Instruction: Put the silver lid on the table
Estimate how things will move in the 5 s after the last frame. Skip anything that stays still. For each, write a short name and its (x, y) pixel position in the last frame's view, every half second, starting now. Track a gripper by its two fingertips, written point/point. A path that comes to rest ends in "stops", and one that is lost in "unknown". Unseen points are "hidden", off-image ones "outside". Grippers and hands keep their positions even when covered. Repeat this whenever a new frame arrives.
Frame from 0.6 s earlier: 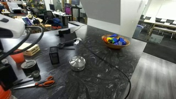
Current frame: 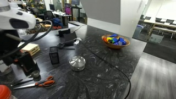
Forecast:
robot gripper: (29, 76)/(20, 69) (41, 69)/(32, 63) (53, 62)/(43, 58) (66, 58)/(56, 55) (77, 59)/(68, 55) (82, 61)/(73, 56) (83, 63)/(75, 58) (81, 62)/(77, 60) (80, 60)/(78, 59) (80, 58)/(77, 57) (78, 61)/(76, 60)

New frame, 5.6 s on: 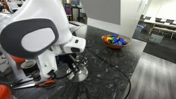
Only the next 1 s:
silver lid: (77, 73) (71, 84) (65, 92)
robot gripper: (77, 71)/(75, 72) (71, 81)/(68, 82) (65, 90)/(62, 91)

